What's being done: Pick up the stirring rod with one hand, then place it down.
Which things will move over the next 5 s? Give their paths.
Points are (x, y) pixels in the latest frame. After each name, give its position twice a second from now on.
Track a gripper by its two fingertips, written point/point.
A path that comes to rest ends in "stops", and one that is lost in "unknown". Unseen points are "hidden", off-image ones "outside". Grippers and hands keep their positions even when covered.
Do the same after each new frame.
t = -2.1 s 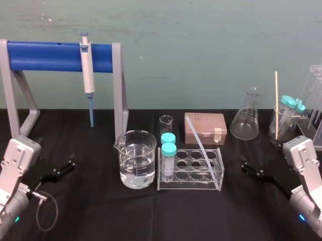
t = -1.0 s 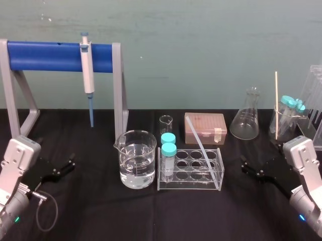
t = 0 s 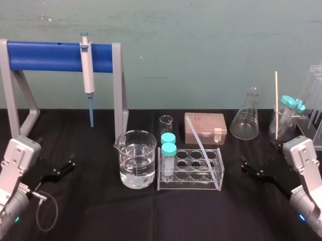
robot's right gripper: (241, 155)/(269, 141) (239, 153)/(267, 138) (219, 143)/(244, 123) (206, 140)/(228, 118) (197, 135)/(216, 114) (188, 133)/(204, 113) (182, 136)/(197, 118) (181, 139)/(196, 121) (182, 139)/(196, 121) (184, 136)/(194, 124) (189, 132)/(191, 129)

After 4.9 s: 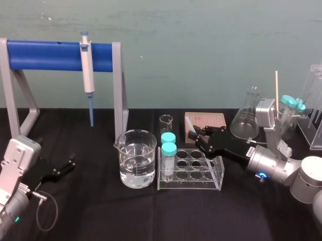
translucent white stirring rod: (203, 152) (203, 152) (204, 146) (206, 123) (216, 110) (220, 117) stops
robot's right gripper: (188, 132)/(192, 128) (190, 131)/(191, 130) (190, 127)/(192, 125) (194, 102)/(196, 100) (208, 91)/(210, 89) (216, 96)/(218, 94) stops

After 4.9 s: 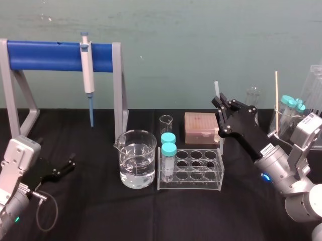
translucent white stirring rod: (220, 117) (220, 117) (220, 117) (220, 117) (219, 118) (215, 122) (212, 126) (211, 131) (211, 136) (210, 141) (209, 143)
robot's right gripper: (215, 96)/(218, 95) (215, 96)/(218, 95) (215, 96)/(218, 95) (215, 96)/(218, 95) (215, 97)/(217, 95) (210, 100)/(212, 99) (208, 104)/(210, 103) (207, 110)/(209, 108) (207, 114)/(209, 113) (205, 120)/(207, 119) (205, 120)/(206, 119)

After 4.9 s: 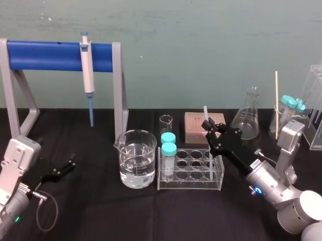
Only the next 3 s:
translucent white stirring rod: (209, 143) (208, 143) (203, 152) stops
robot's right gripper: (204, 121)/(206, 119) (203, 120)/(207, 118) (197, 122)/(210, 114) (194, 125)/(214, 112) (204, 114)/(228, 102) (240, 115)/(267, 111) (241, 127)/(268, 125)

